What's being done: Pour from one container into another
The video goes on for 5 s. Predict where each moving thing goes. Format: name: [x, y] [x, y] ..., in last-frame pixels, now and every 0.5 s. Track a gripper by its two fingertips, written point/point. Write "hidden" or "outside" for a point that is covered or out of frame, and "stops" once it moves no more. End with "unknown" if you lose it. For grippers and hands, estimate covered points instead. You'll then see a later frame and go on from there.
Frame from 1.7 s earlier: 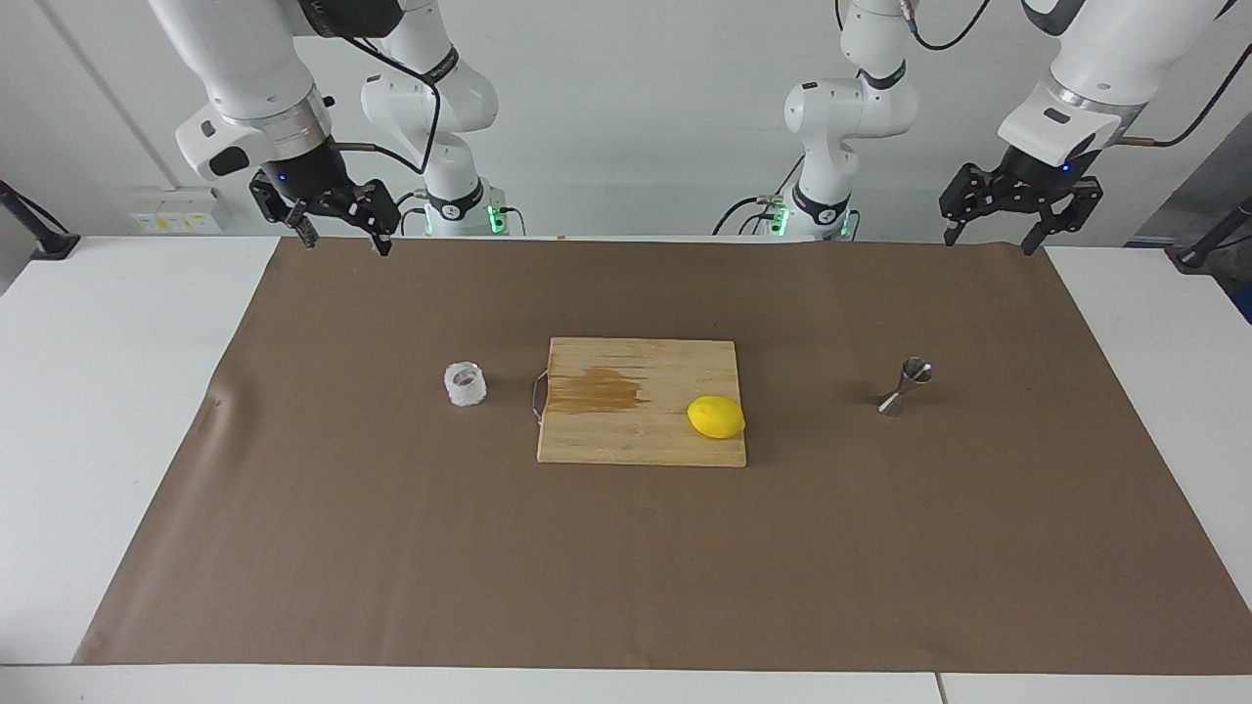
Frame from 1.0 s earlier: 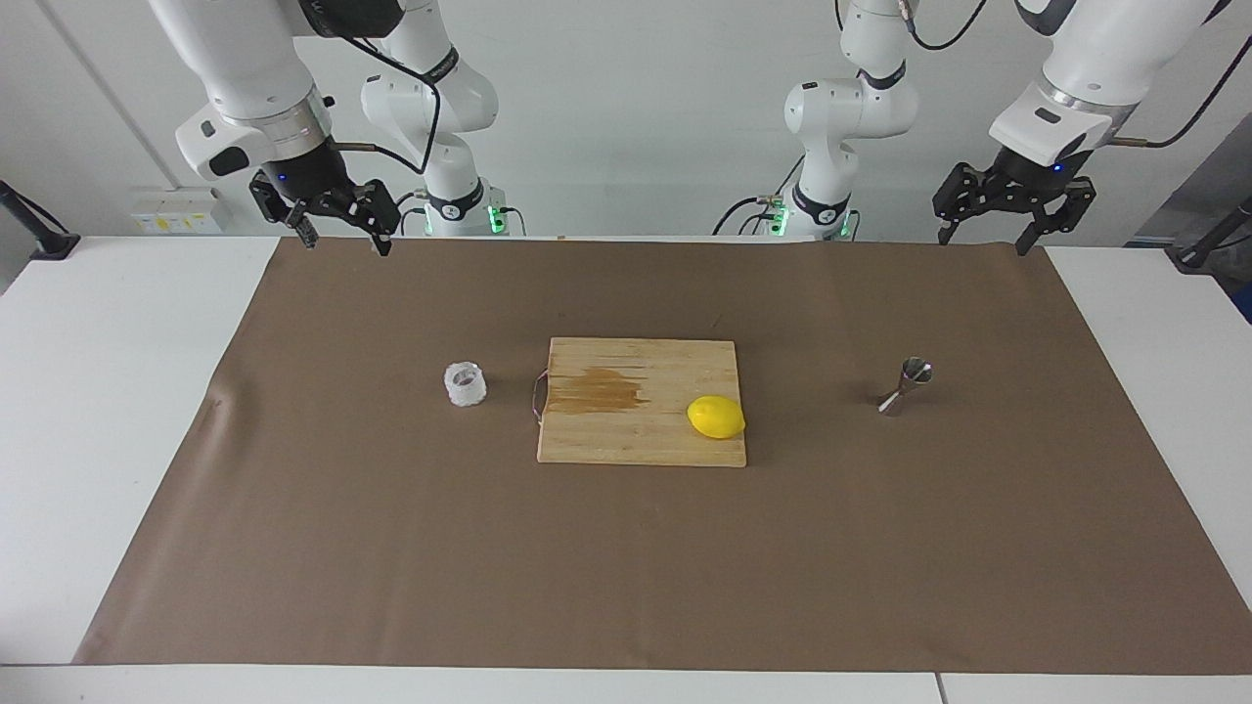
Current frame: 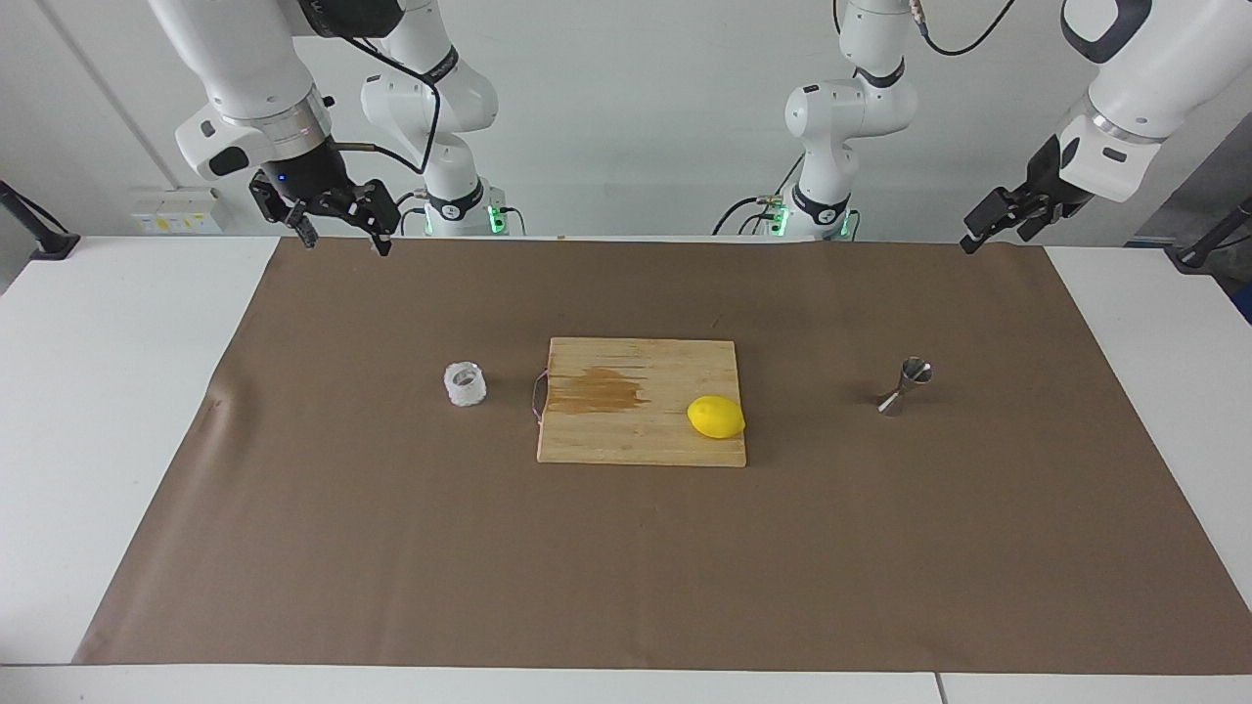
robot's left gripper: [971, 247]/[1024, 236] [976, 321]/[1004, 296] [991, 362]/[1003, 331] [996, 393]/[990, 354] [966, 409]/[949, 367] [938, 403]/[919, 362] [928, 403]/[908, 361] [918, 406]/[896, 364] [916, 404]/[894, 362] stops

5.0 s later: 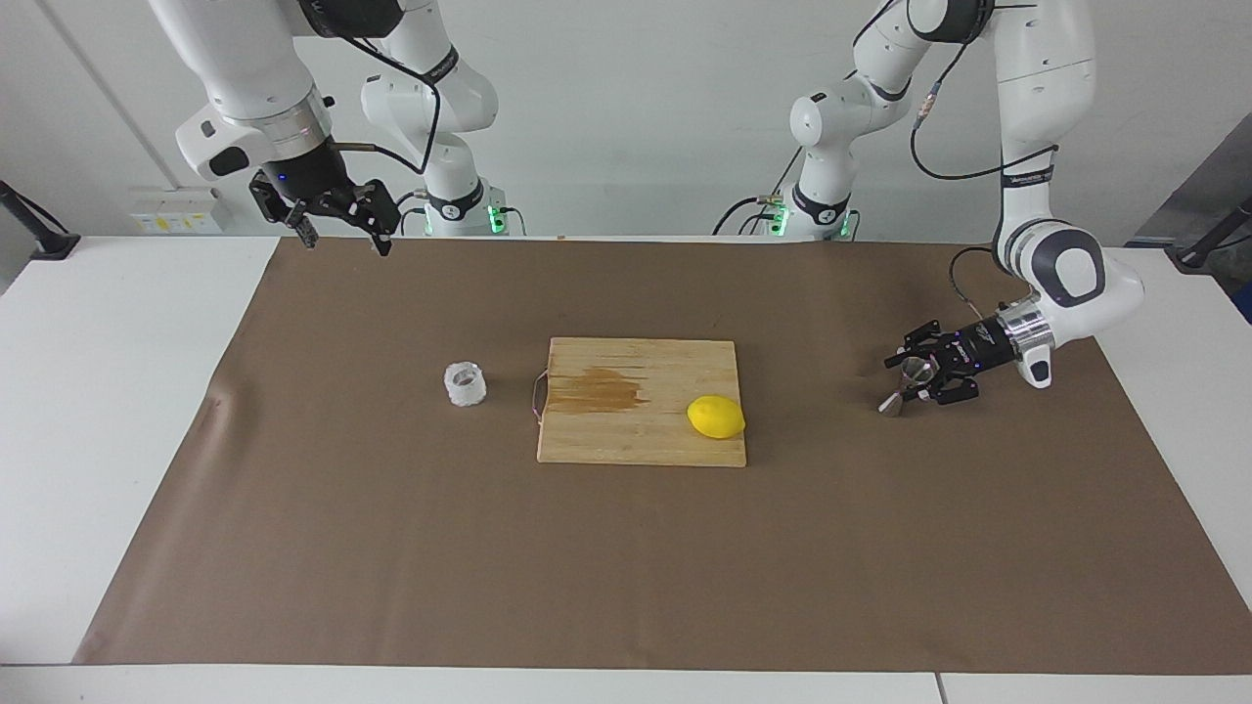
metal jigger: [904, 385] [902, 382] [899, 379] [893, 374] [857, 351] [786, 340] [701, 341] [655, 342] [644, 347] [635, 354] [625, 356]
robot's left gripper: [906, 399]/[890, 368] [902, 396]/[890, 373] [898, 392]/[891, 379] [890, 388]/[883, 375] [866, 367]/[860, 352] [785, 357]/[780, 341] [688, 356]/[682, 342] [648, 355]/[639, 341] [642, 363]/[634, 349] [633, 374]/[624, 362] [622, 370]/[614, 358]

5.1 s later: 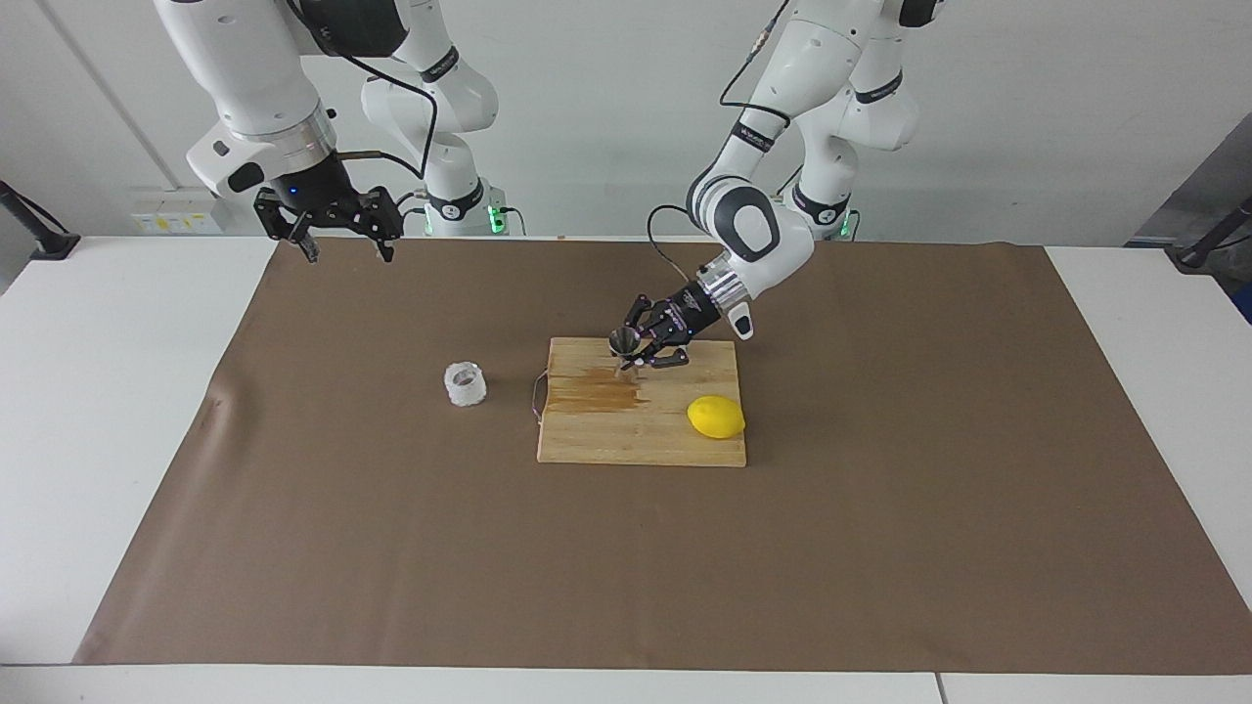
robot's left gripper: [621, 370]/[613, 358] [620, 374]/[613, 362] [620, 374]/[613, 362] [621, 375]/[613, 364] [623, 377]/[613, 362] [629, 382]/[611, 356] [642, 388]/[614, 347] [655, 392]/[625, 354] [658, 385]/[630, 347] [670, 385]/[644, 349] [687, 387]/[664, 350]
robot's right gripper: [317, 257]/[387, 256] [320, 257]/[390, 252] [324, 259]/[394, 249] [338, 270]/[403, 245] [360, 283]/[413, 247] [384, 289]/[423, 245] [410, 313]/[436, 267] [415, 349]/[433, 303] [427, 379]/[442, 335] [434, 394]/[451, 351] [447, 406]/[462, 364]

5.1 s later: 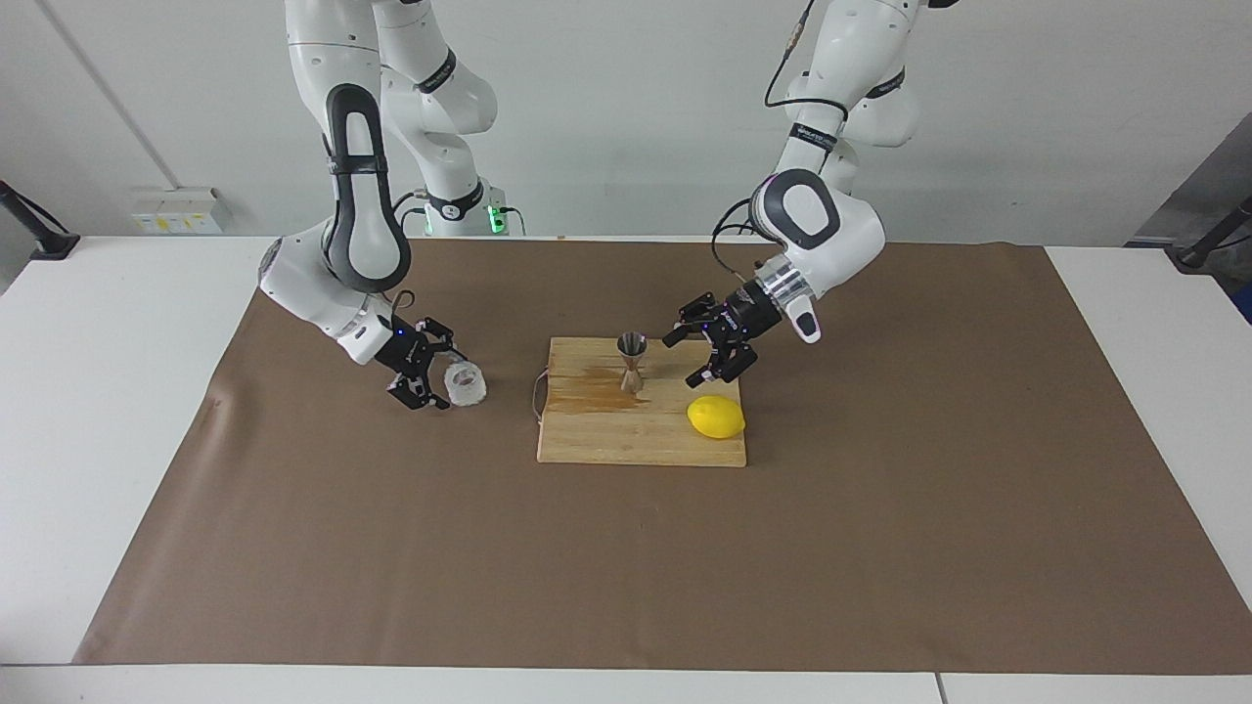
small clear cup: [464, 383] [464, 383] [464, 383] [466, 383] [466, 383] [466, 383] [466, 383] [466, 381] [470, 382] [486, 385] [494, 387]
robot's left gripper: [690, 385]/[667, 347] [705, 375]/[693, 336] [753, 372]/[749, 332] [822, 373]/[828, 336] [864, 373]/[891, 347] [901, 359]/[951, 348] [950, 320]/[1014, 321] [972, 279]/[1042, 278] stops
robot's right gripper: [448, 406]/[464, 364] [458, 406]/[473, 364] [458, 407]/[473, 365] [467, 408]/[481, 366] [464, 411]/[480, 370] [464, 412]/[480, 370] [467, 410]/[480, 375] [472, 405]/[480, 381] [473, 405]/[481, 382] [490, 409]/[500, 385] [498, 412]/[508, 387]

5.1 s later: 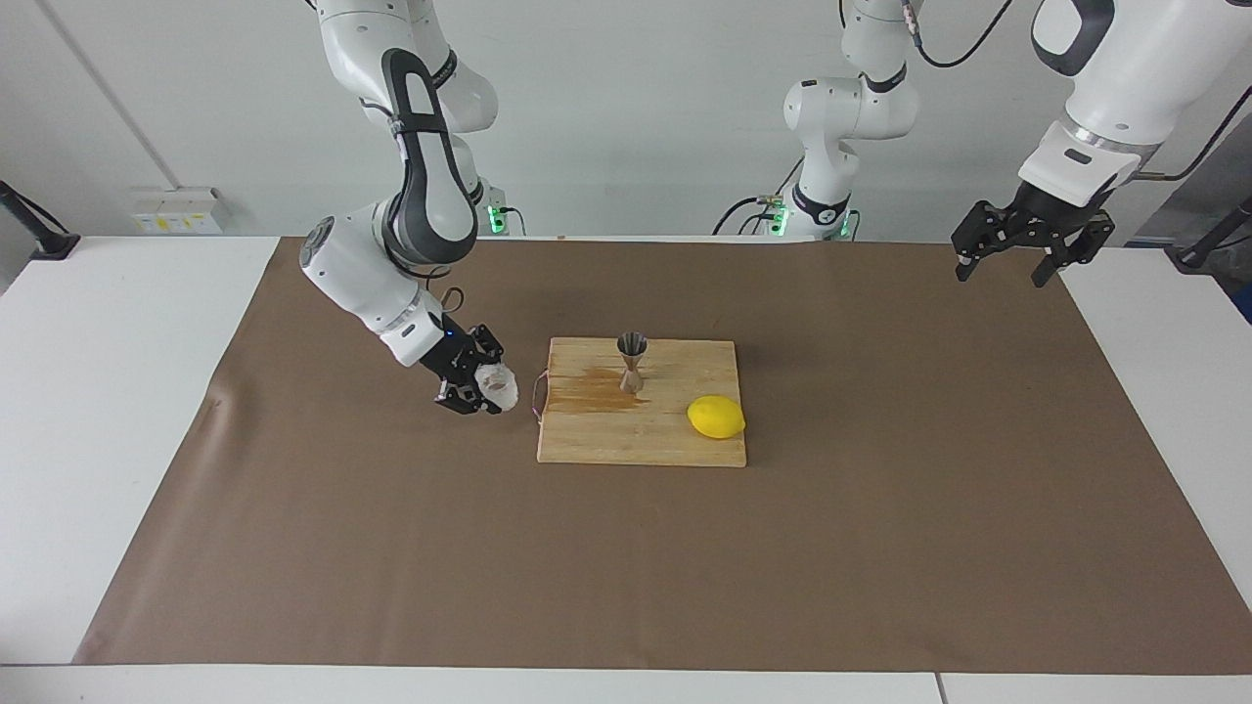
small clear cup: [495, 387] [520, 381] [540, 374] [567, 363] [592, 352] [608, 347] stops
robot's right gripper: [499, 412]/[510, 387] [523, 407]/[534, 382] [542, 401]/[551, 375] [567, 389]/[575, 363] [589, 378]/[596, 353] [600, 373]/[605, 349] [601, 373]/[607, 350] [600, 373]/[604, 352] [600, 373]/[603, 353] [596, 368]/[600, 351] [595, 363]/[597, 346]

